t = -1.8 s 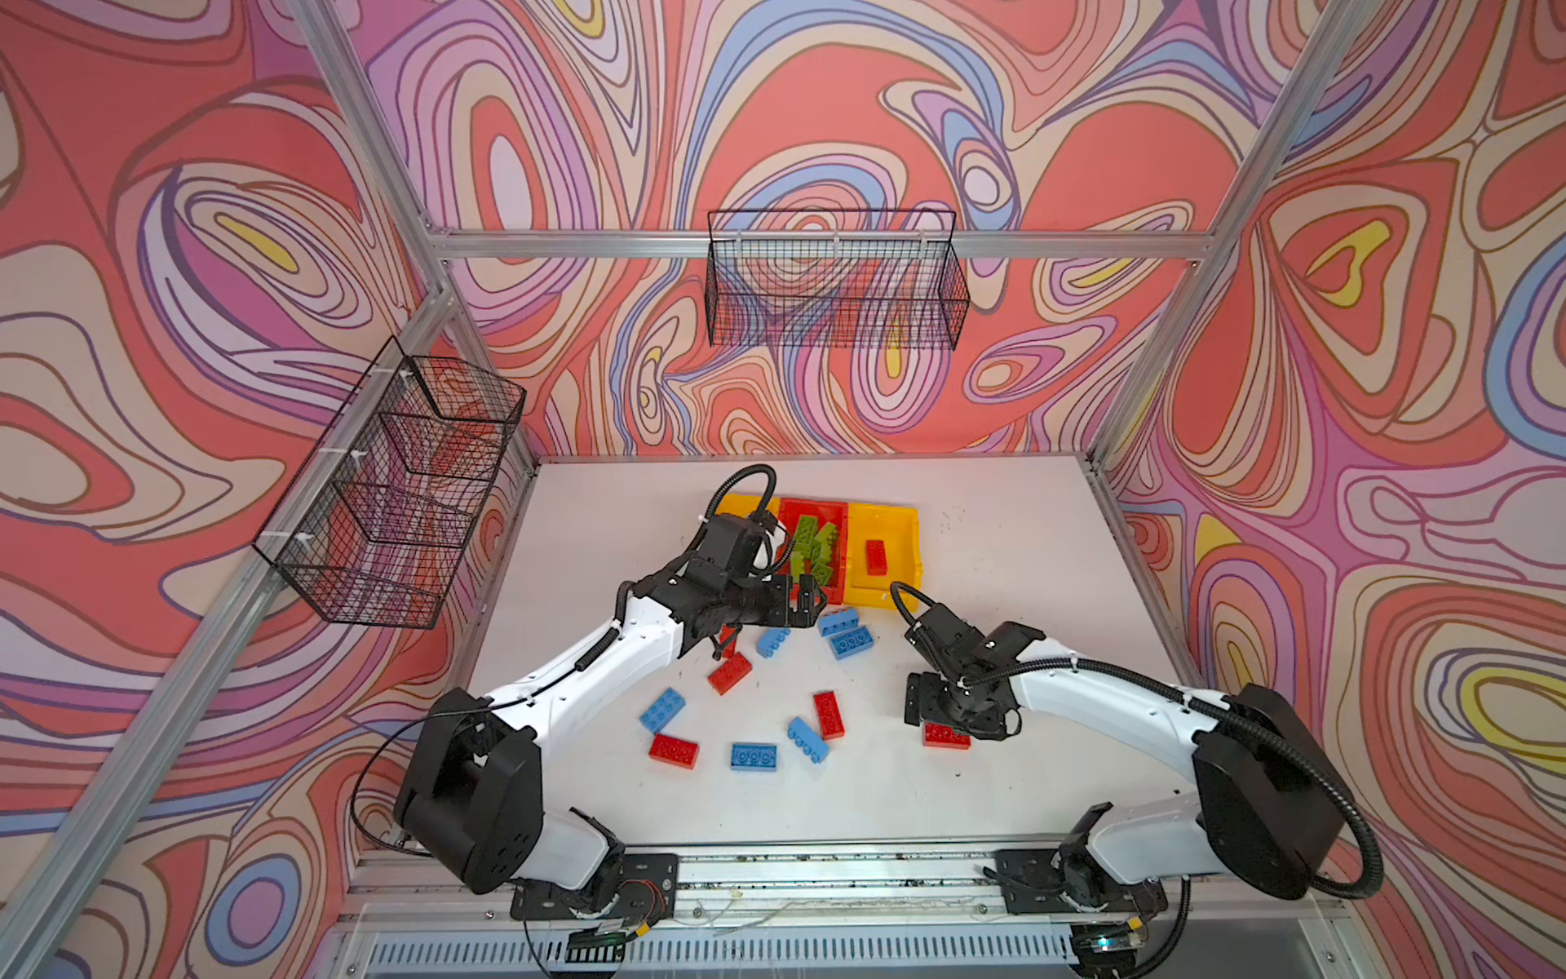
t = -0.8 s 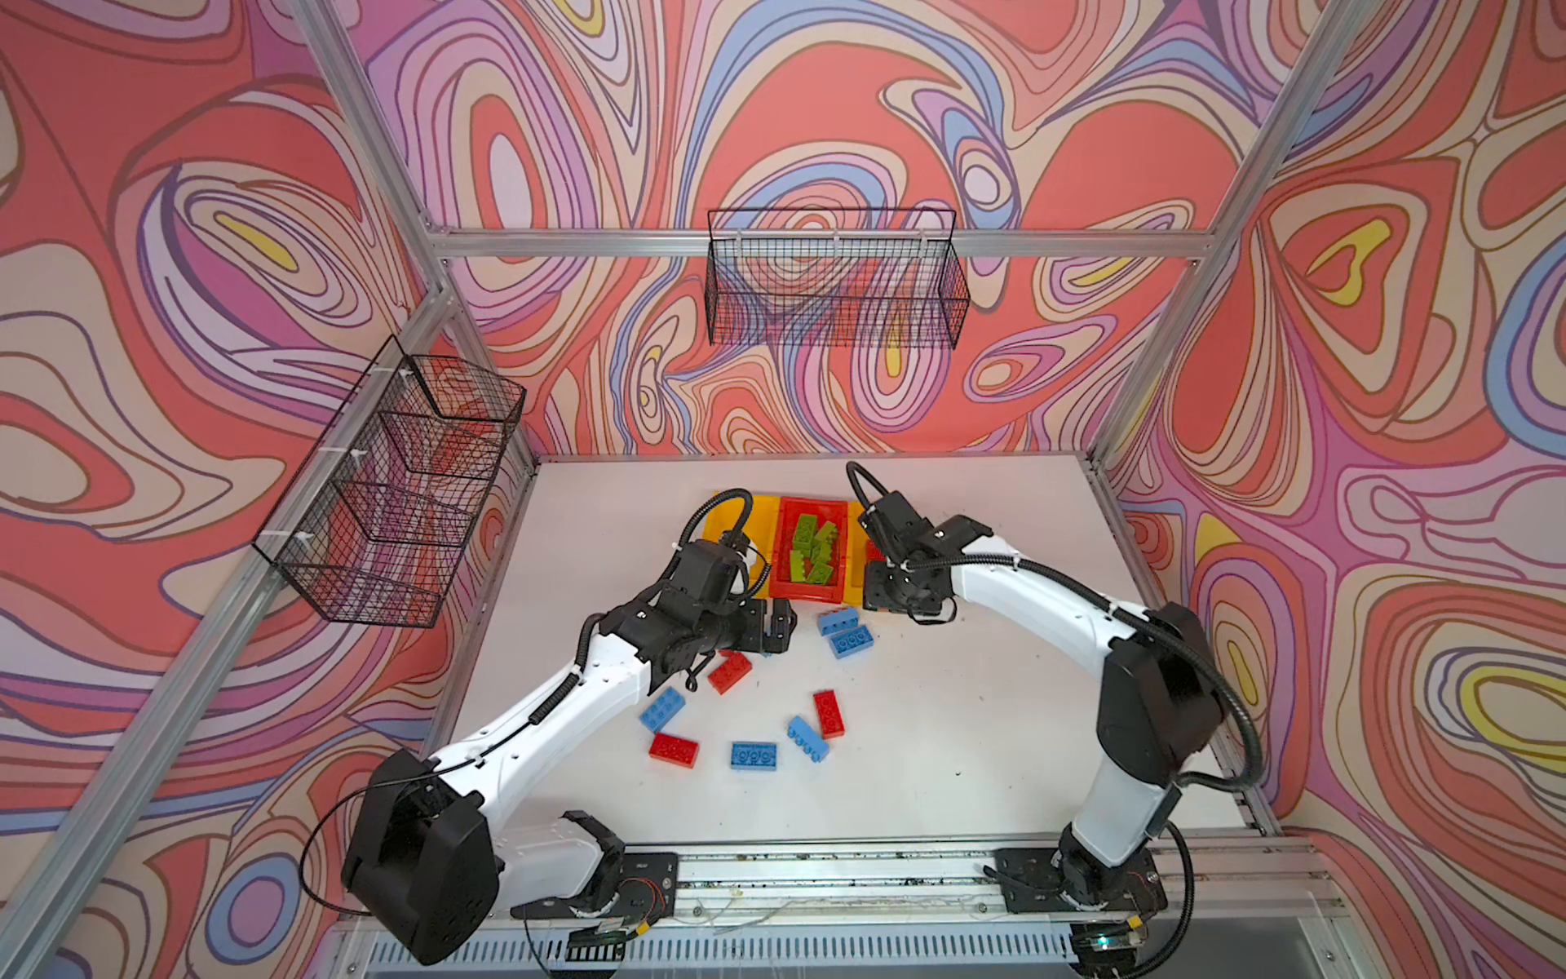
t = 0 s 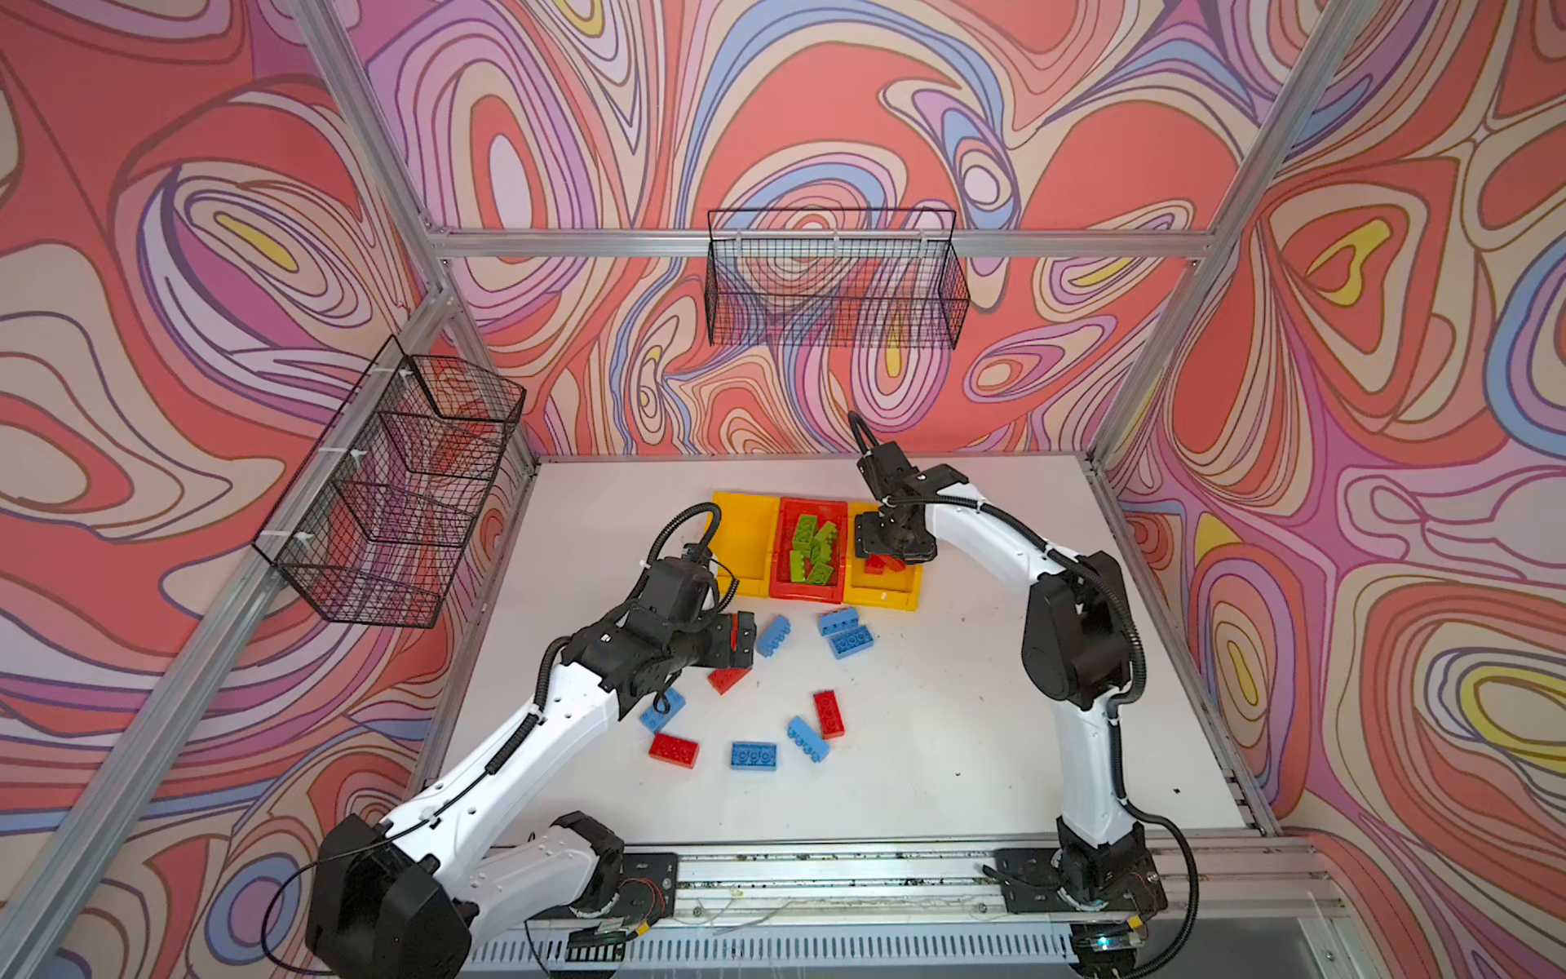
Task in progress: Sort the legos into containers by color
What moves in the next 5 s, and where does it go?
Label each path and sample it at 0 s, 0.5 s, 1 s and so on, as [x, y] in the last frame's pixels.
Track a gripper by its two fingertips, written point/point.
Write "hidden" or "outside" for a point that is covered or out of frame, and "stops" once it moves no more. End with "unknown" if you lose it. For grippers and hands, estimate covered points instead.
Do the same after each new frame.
red lego brick: [830, 712] [830, 712] [830, 709] [832, 690] hidden [896, 556] stops
robot's left gripper: [693, 628]/[755, 632] [702, 638]/[761, 641] [686, 643]/[748, 641] [683, 645]/[744, 642] [684, 641]/[745, 637] [679, 649]/[740, 644] [677, 657]/[736, 651] [700, 635]/[743, 631] [721, 628]/[733, 627] [727, 621]/[741, 619] [840, 526]/[854, 525]
robot's right gripper: [864, 549]/[907, 550] [818, 678]/[857, 671] [810, 713]/[844, 706] [820, 687]/[835, 684] [864, 558]/[878, 558] [872, 539]/[905, 539] [857, 523]/[899, 525] [864, 549]/[907, 552] [884, 549]/[929, 552] [911, 538]/[961, 540] [958, 575]/[1011, 582]

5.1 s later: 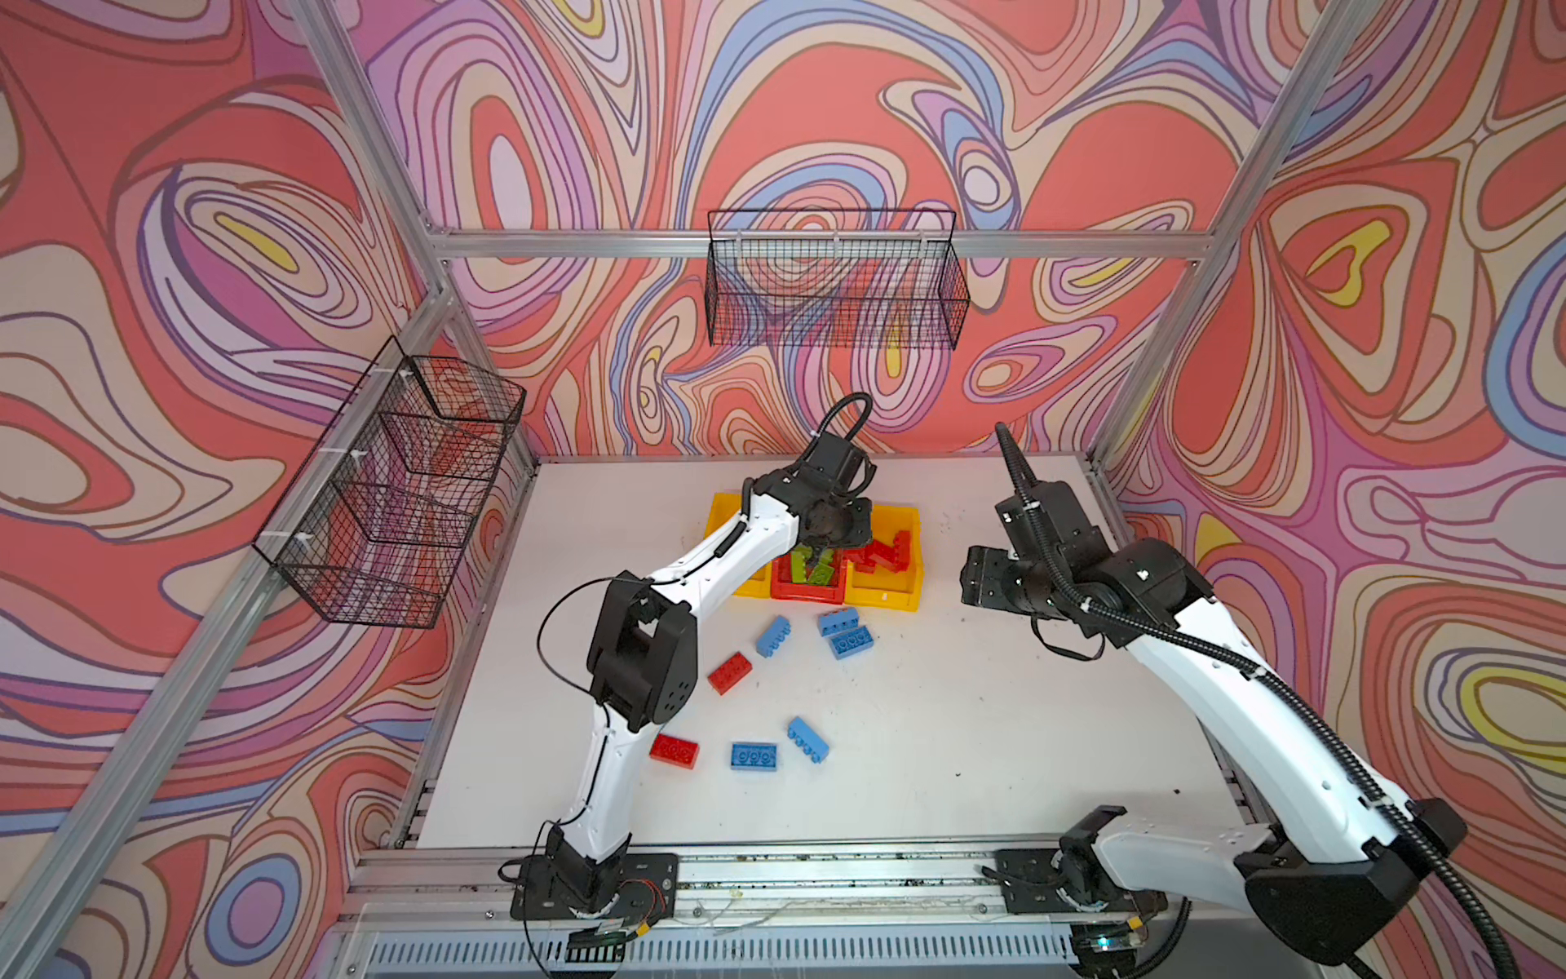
red lego brick: [729, 671] [729, 671] [729, 671] [729, 671] [729, 671] [729, 671] [727, 673] hidden hidden [886, 568] [886, 576]
robot's left gripper: [854, 533]/[867, 532] [881, 521]/[898, 519] [860, 529]/[904, 522] [753, 587]/[805, 586] [706, 664]/[756, 673] [711, 667]/[742, 672] [722, 658]/[741, 661] [798, 555]/[817, 556] [871, 547]/[889, 547] [879, 543]/[909, 541] [845, 552]/[889, 550]
robot's right gripper: [963, 576]/[1017, 585] [970, 573]/[1026, 583] [970, 576]/[1026, 586] [915, 572]/[977, 580] [880, 559]/[936, 565] [896, 561]/[954, 568] [900, 557]/[959, 566] [909, 553]/[970, 561] [934, 546]/[998, 557] stops

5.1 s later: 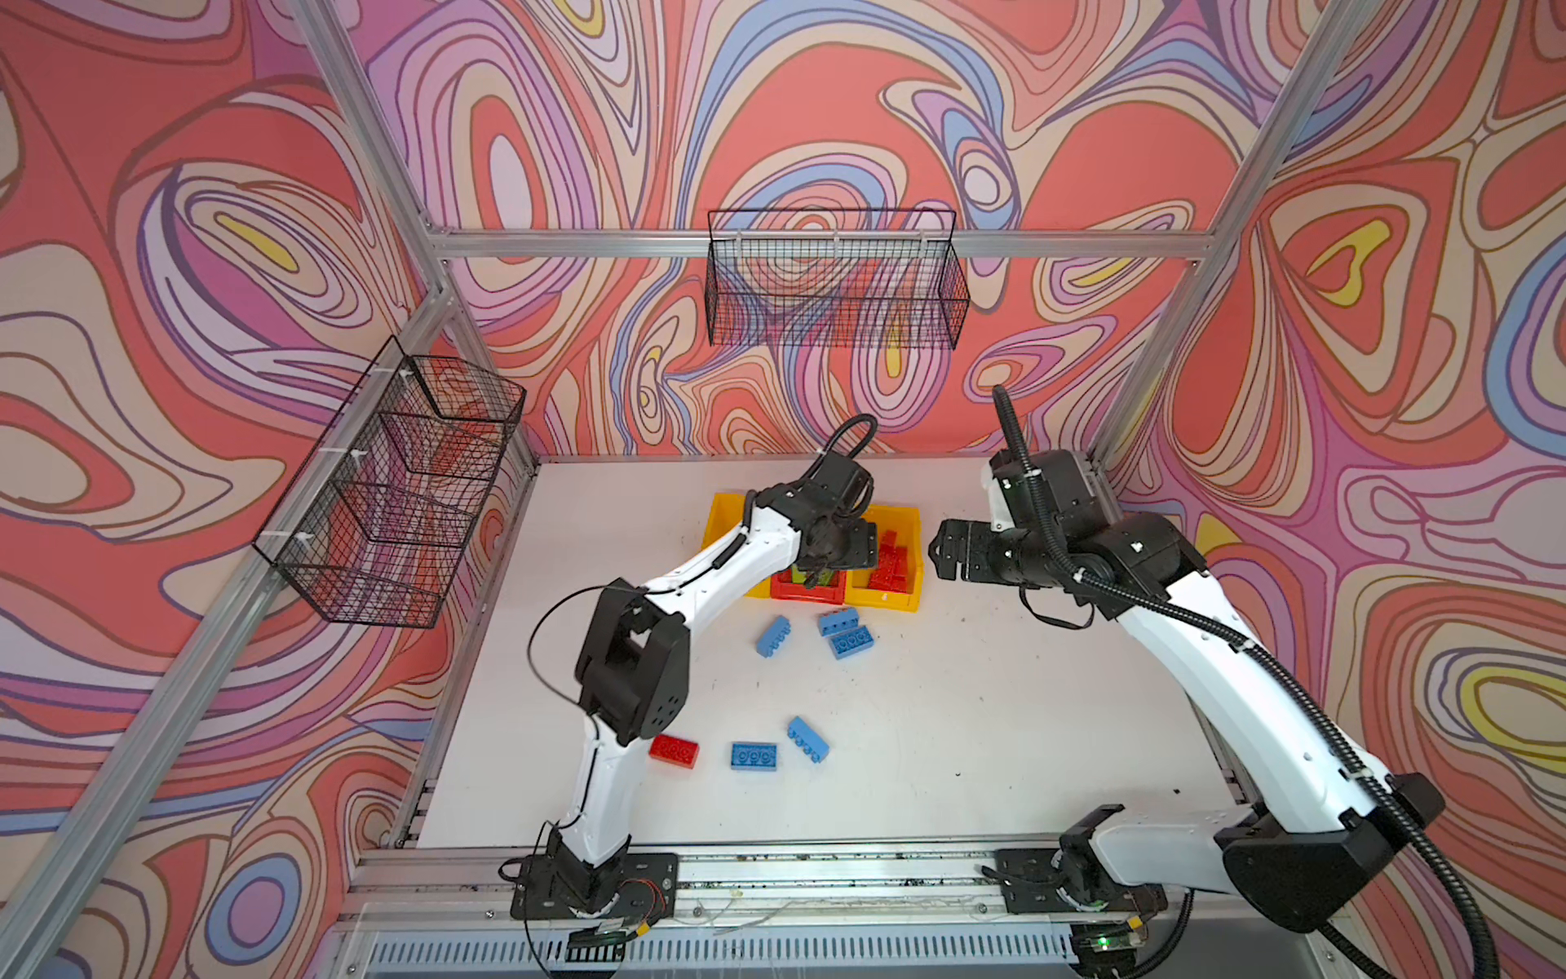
red lego brick: [673, 749] [673, 749] [673, 749] [673, 749] [676, 747] [687, 742] [751, 623] hidden hidden [866, 551] [869, 558]
robot's left gripper: [829, 558]/[874, 555] [681, 697]/[719, 665] [653, 766]/[680, 721] [656, 768]/[682, 722] [659, 775]/[683, 732] [678, 751]/[690, 736] [743, 624]/[759, 612] [850, 527]/[868, 523] [866, 528]/[883, 525] [864, 529]/[897, 523] [852, 521]/[892, 514]
robot's right gripper: [932, 550]/[995, 556] [888, 555]/[945, 556] [871, 554]/[924, 554] [876, 553]/[930, 555] [878, 551]/[933, 554] [878, 552]/[933, 554] [892, 547]/[949, 552] [934, 547]/[995, 560] [949, 550]/[1011, 567] stops

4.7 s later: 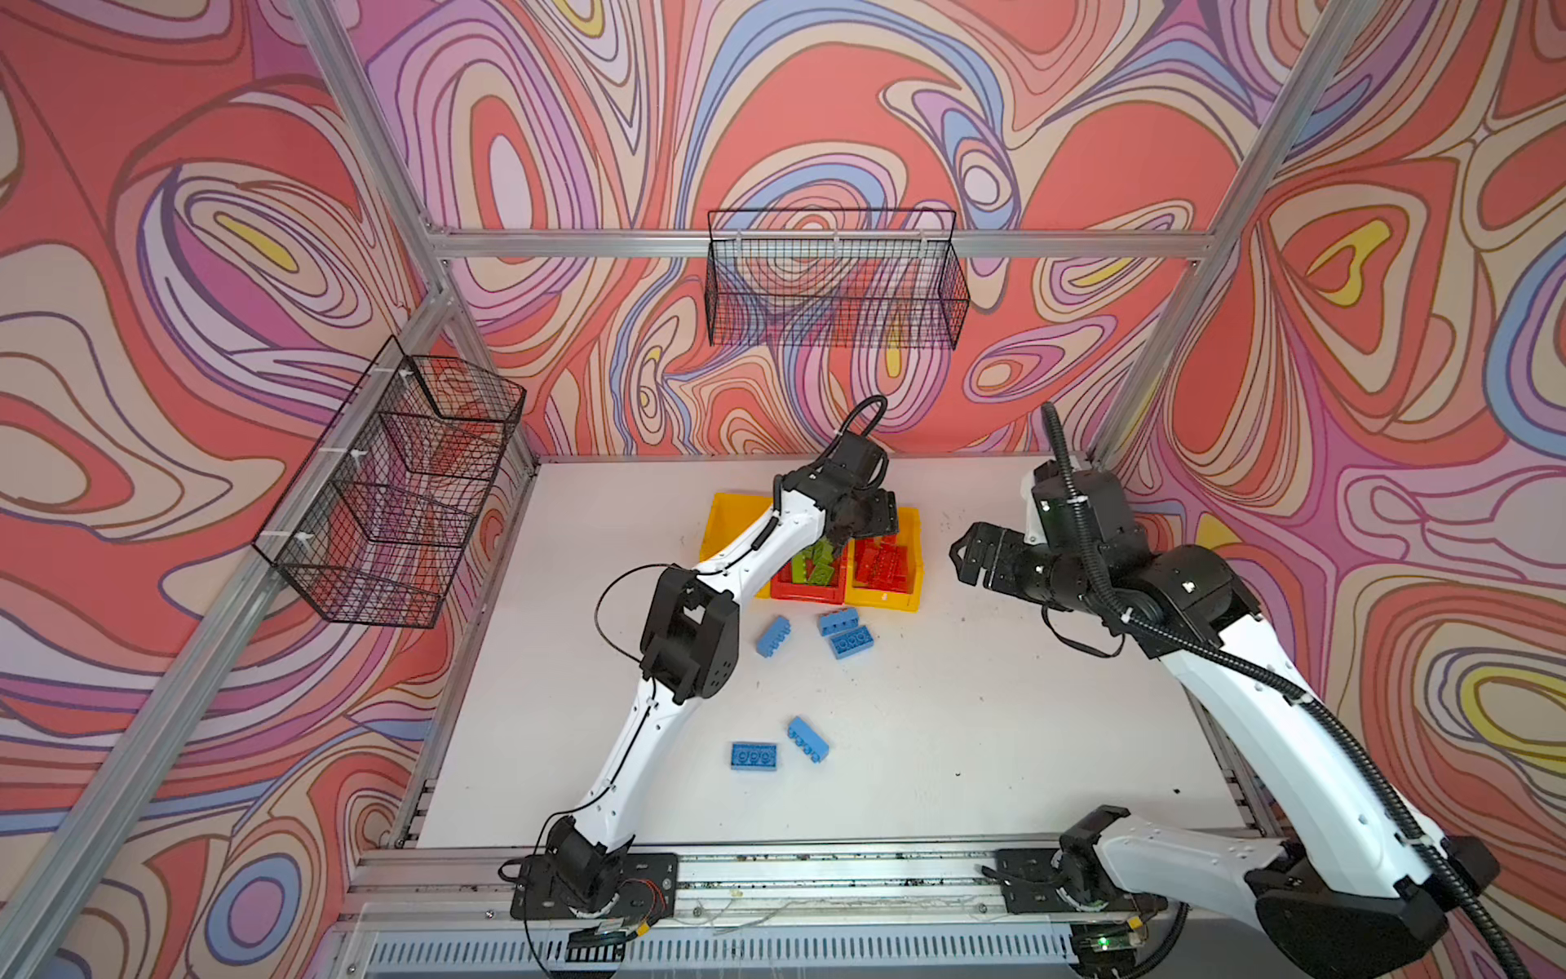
blue lego brick: [773, 636] [773, 636] [773, 636] [773, 636] [773, 636] hidden hidden [754, 534] stops
robot's left gripper: [862, 528]/[899, 522] [816, 529]/[858, 524] [751, 620]/[790, 625] [758, 626]/[794, 633] [756, 640]/[786, 645] [755, 642]/[769, 645] [726, 553]/[740, 553] [717, 529]/[756, 530] [675, 585]/[720, 582] [621, 719]/[670, 694] [625, 752]/[671, 714]
robot's right gripper: [954, 550]/[1016, 568] [940, 550]/[1002, 567] [903, 553]/[960, 566] [896, 547]/[952, 560] [896, 544]/[951, 560] [881, 537]/[936, 552] [874, 532]/[928, 546] [884, 531]/[940, 546] [887, 538]/[944, 550] [870, 549]/[924, 556] [867, 560]/[920, 567]

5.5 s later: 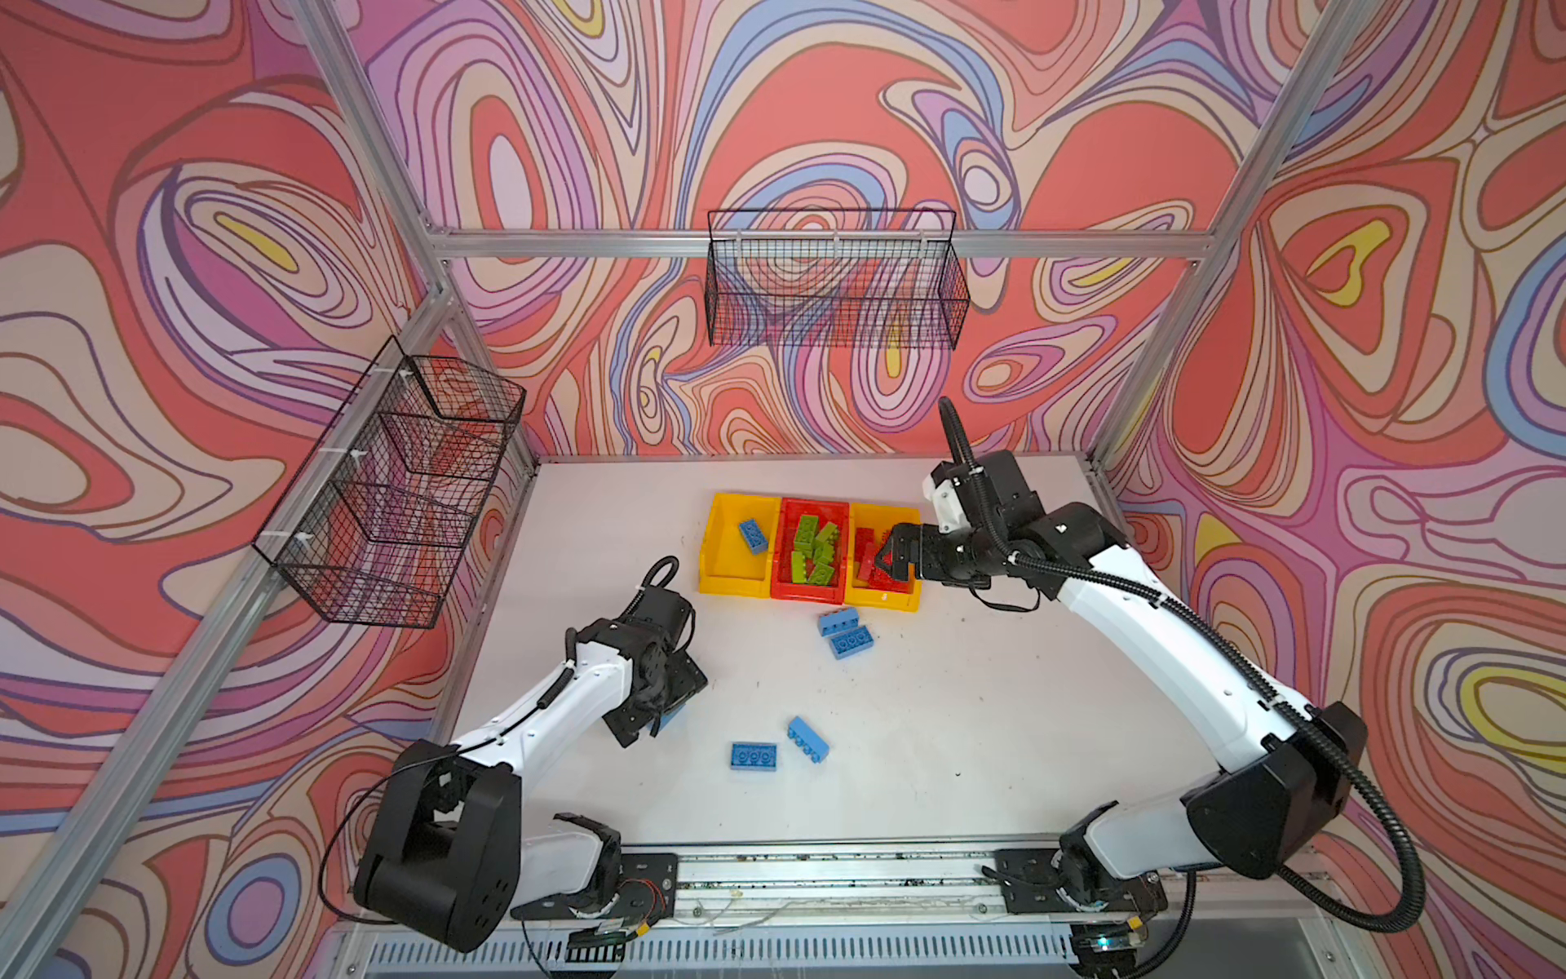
blue lego brick: [663, 710] hidden hidden hidden hidden [741, 546] stops
robot's left gripper: [637, 728]/[688, 689] [645, 729]/[689, 696] [652, 718]/[682, 696] [678, 602]/[713, 583] [714, 540]/[746, 525] [718, 546]/[757, 527] [701, 646]/[749, 630] [724, 743]/[784, 736] [724, 758]/[783, 755] [730, 755]/[771, 754] [713, 622]/[753, 615]
robot's right gripper: [877, 560]/[931, 567] [878, 559]/[933, 567] [872, 555]/[927, 562] [875, 553]/[931, 561] [893, 547]/[951, 559] [901, 546]/[960, 559] [897, 566]/[955, 576] stops

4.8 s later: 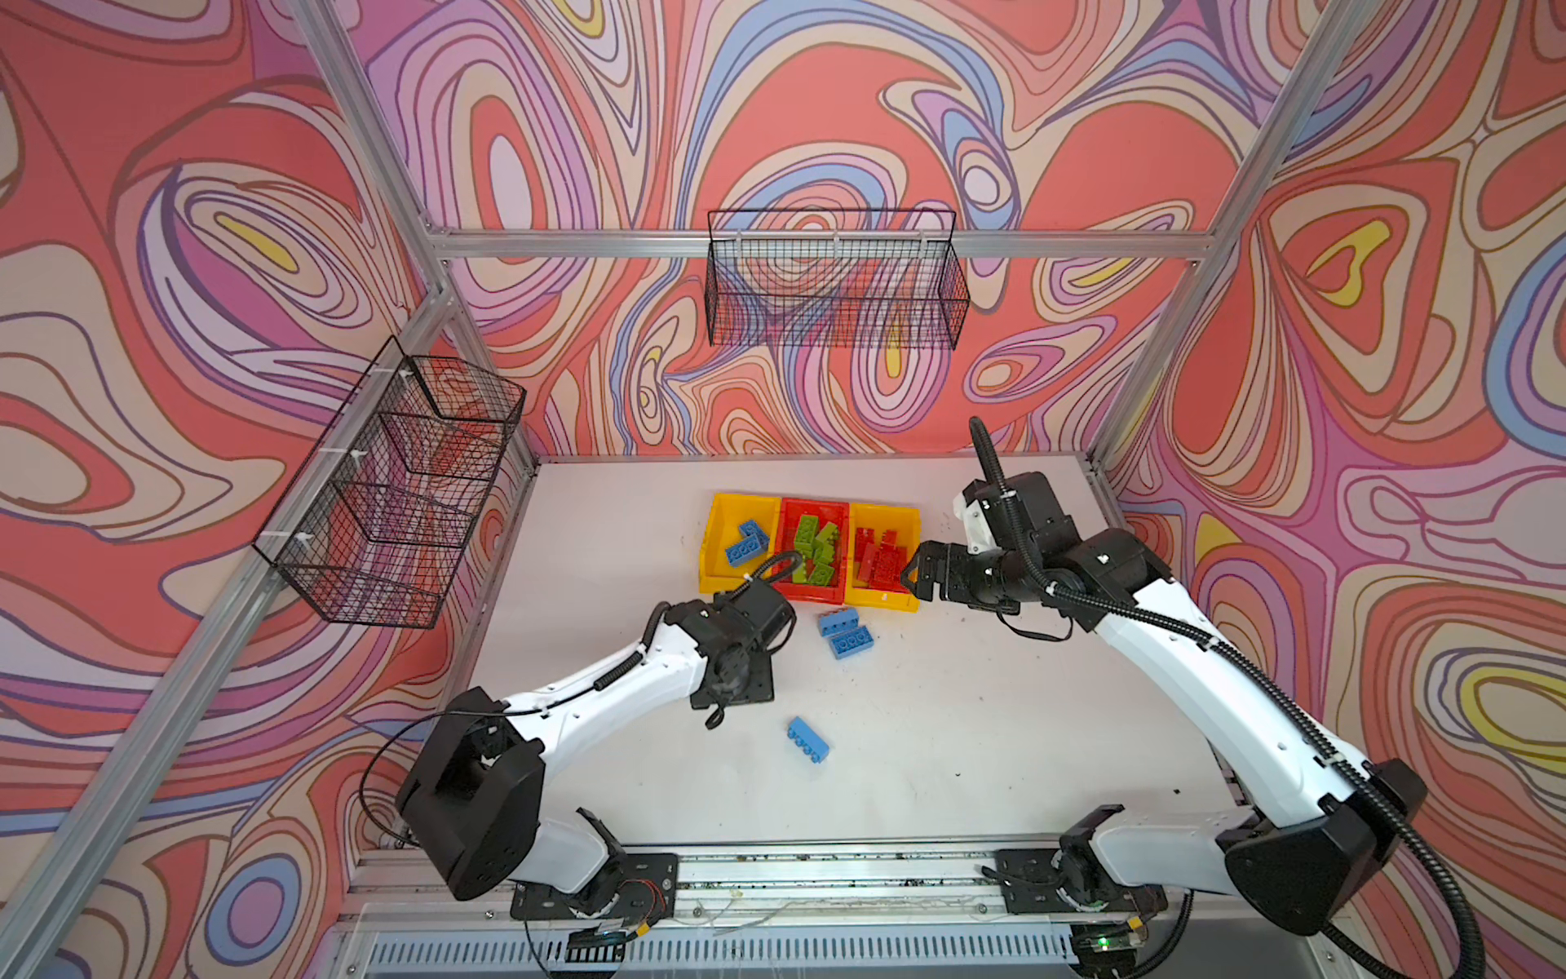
blue lego brick: [807, 737] [807, 737] [807, 737] [807, 737] [807, 737] [807, 737] [807, 737] [803, 731] [780, 679] [736, 547] [732, 553]
robot's left gripper: [717, 693]/[759, 688] [707, 562]/[745, 555] [727, 516]/[762, 506] [714, 534]/[759, 516] [724, 652]/[774, 626] [770, 713]/[822, 686] [782, 756]/[831, 732] [791, 740]/[812, 729] [776, 673]/[789, 666] [717, 528]/[730, 521] [714, 526]/[753, 511]
robot's right gripper: [902, 577]/[959, 588] [904, 570]/[962, 581] [906, 550]/[965, 563] [902, 544]/[962, 557] [907, 571]/[966, 580] [919, 608]/[976, 614] [932, 628]/[990, 634] [936, 623]/[995, 630] [913, 585]/[971, 592] [908, 561]/[967, 571] [903, 545]/[962, 558]

